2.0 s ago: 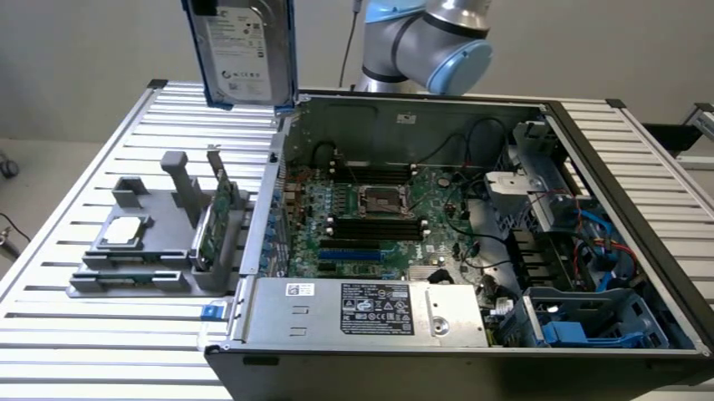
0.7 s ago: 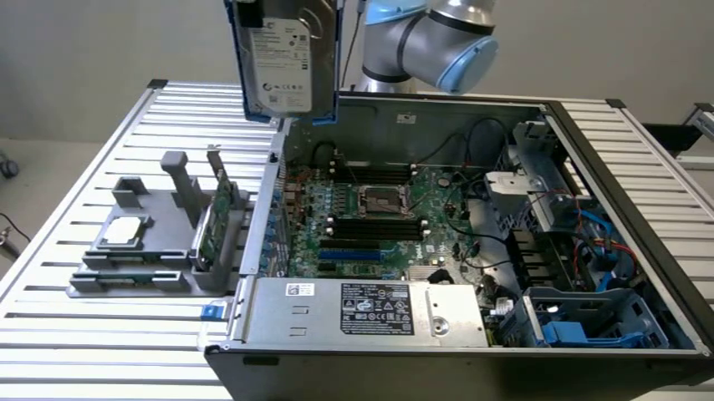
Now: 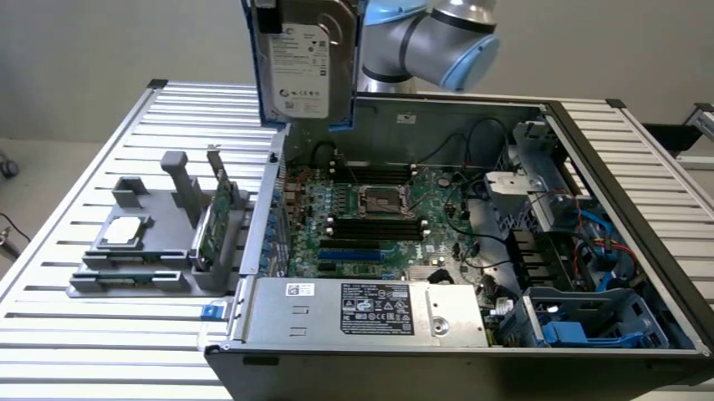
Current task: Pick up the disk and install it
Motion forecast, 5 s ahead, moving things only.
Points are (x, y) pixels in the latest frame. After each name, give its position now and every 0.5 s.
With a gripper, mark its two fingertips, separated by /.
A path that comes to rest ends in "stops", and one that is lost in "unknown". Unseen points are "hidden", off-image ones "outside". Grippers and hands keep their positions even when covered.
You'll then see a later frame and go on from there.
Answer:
hard drive in blue caddy: (306, 59) (320, 63) (334, 67) (345, 71) (357, 76) (370, 81) (388, 88) (410, 96) (426, 103) (443, 113) (460, 121)
gripper: (276, 28)/(273, 39) (288, 32)/(286, 43) (301, 37)/(299, 47) (313, 41)/(312, 52) (325, 45)/(324, 56) (339, 49)/(339, 61) (355, 54)/(356, 67) (376, 61)/(378, 74) (392, 69)/(395, 83) (408, 79)/(411, 93) (424, 89)/(428, 105)

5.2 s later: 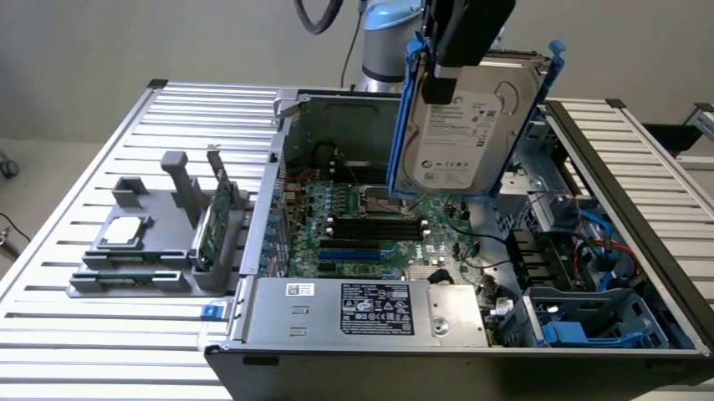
hard drive in blue caddy: (466, 125) (487, 136) (508, 148) (529, 161) (551, 175) (574, 189) (595, 201) (615, 212) (635, 222) (641, 232) (639, 242)
gripper: (431, 93)/(436, 109) (449, 105)/(455, 122) (468, 117)/(475, 135) (488, 130)/(497, 149) (510, 143)/(521, 165) (535, 158)/(547, 180) (566, 170)/(581, 195) (599, 180)/(616, 205) (627, 191)/(646, 217) (637, 205)/(657, 233) (634, 215)/(653, 242)

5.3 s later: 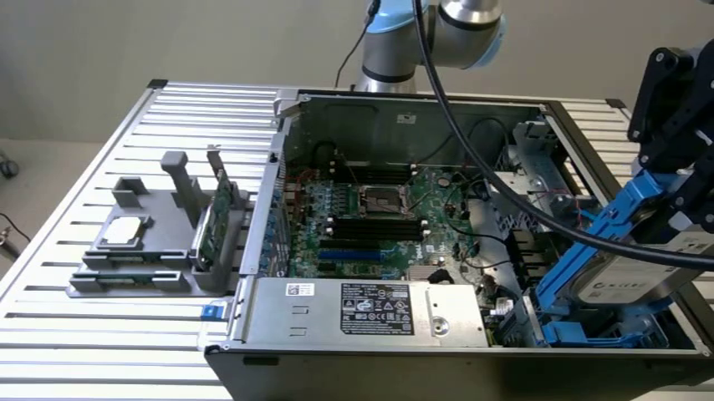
gripper: (631, 219)/(650, 247) (629, 223)/(648, 251) (629, 226)/(648, 253) (628, 227)/(647, 254) (628, 228)/(646, 256) (627, 229)/(645, 256) (626, 229)/(644, 256) (625, 228)/(643, 255) (623, 228)/(640, 255) stops

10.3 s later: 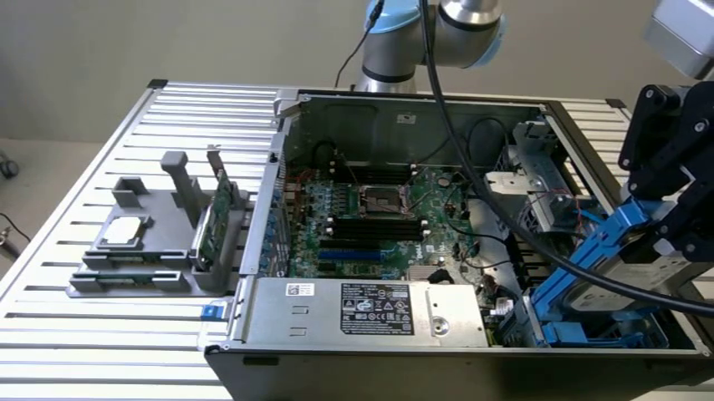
hard drive in blue caddy: (626, 261) (622, 264) (619, 267) (616, 270) (613, 271) (610, 273) (606, 275) (603, 279) stops
gripper: (621, 238)/(638, 265) (619, 242)/(636, 269) (614, 245)/(631, 272) (609, 246)/(625, 273) (604, 247)/(620, 274) (599, 250)/(614, 277) (593, 254)/(609, 280) (589, 258)/(605, 284) stops

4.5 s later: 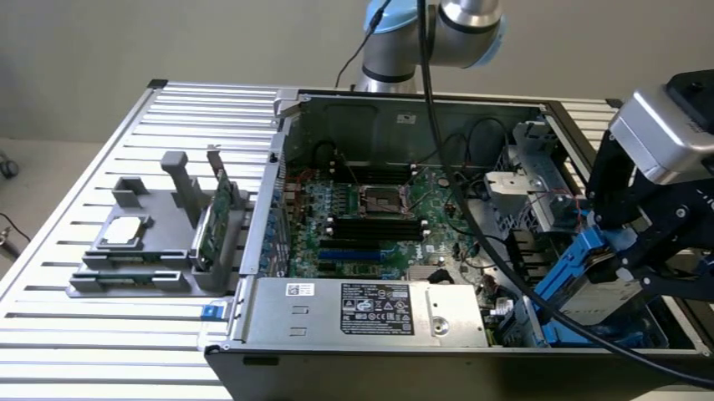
hard drive in blue caddy: (601, 280) (601, 280) (602, 279) (602, 277) (584, 297) (566, 318) stops
gripper: (587, 255)/(602, 282) (586, 254)/(602, 281) (586, 253)/(601, 280) (587, 251)/(603, 279) (587, 249)/(606, 281) (586, 245)/(609, 286) (586, 246)/(610, 287) (587, 246)/(612, 287) (592, 246)/(616, 287) (595, 246)/(620, 287) (598, 246)/(623, 287)

